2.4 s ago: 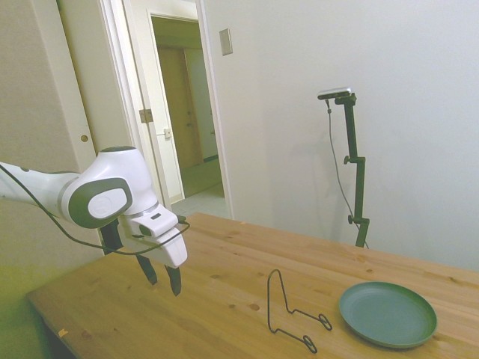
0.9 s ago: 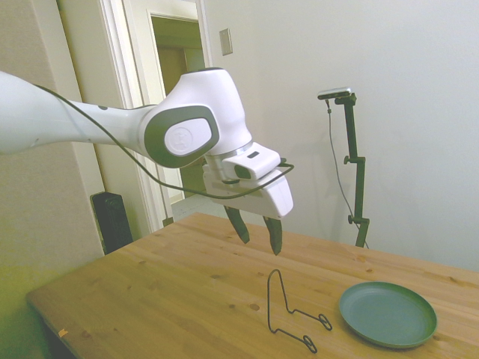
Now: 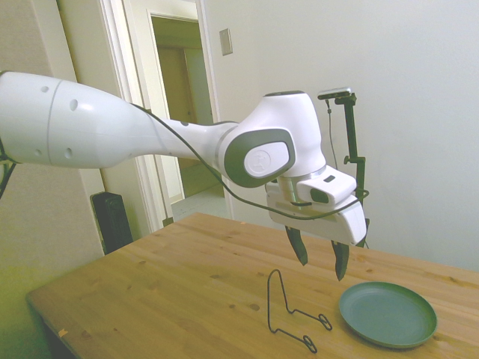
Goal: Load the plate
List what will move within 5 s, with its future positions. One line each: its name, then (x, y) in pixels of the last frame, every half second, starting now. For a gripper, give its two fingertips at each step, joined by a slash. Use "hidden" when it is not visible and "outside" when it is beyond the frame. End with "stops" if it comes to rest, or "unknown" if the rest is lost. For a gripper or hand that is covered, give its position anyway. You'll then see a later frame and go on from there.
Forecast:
green plate: (388, 315) (388, 315) (388, 315) (388, 315) (388, 315) (388, 315) (391, 316) (392, 316) (394, 317) (396, 317) (400, 318)
gripper: (339, 275)/(306, 261) (352, 291)/(321, 277) (356, 298)/(326, 287) (348, 301)/(320, 292) (351, 301)/(323, 292) (359, 305)/(330, 296) (370, 309)/(339, 301) (369, 310)/(338, 303) (373, 307)/(341, 302) (373, 305)/(342, 300) (367, 306)/(348, 303)

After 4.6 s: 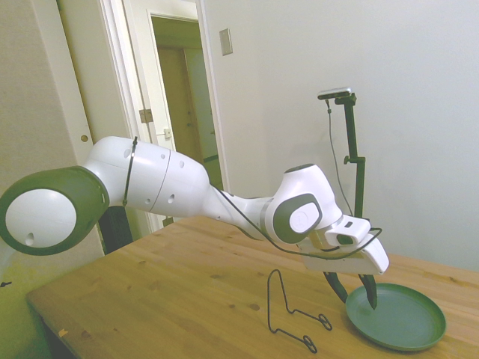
green plate: (396, 317) (401, 319) (407, 325) (401, 321) (378, 304) (343, 293) (308, 282) (303, 277) (296, 281) (294, 287) (287, 291)
gripper: (374, 304)/(344, 299) (364, 307)/(350, 304) (360, 307)/(357, 307) (355, 300)/(355, 300) (332, 270)/(332, 270) (289, 251)/(289, 251) (271, 248)/(271, 248) (269, 245)/(269, 245) (265, 248)/(265, 248) (266, 254)/(266, 254) (260, 256)/(260, 256)

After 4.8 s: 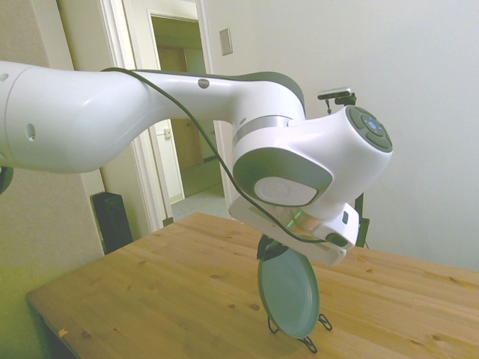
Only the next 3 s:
gripper: (262, 256)/(262, 256) (260, 256)/(260, 256) (264, 264)/(264, 264) (267, 263)/(267, 263) (269, 265)/(269, 265) (270, 264)/(270, 264) (273, 260)/(259, 253)

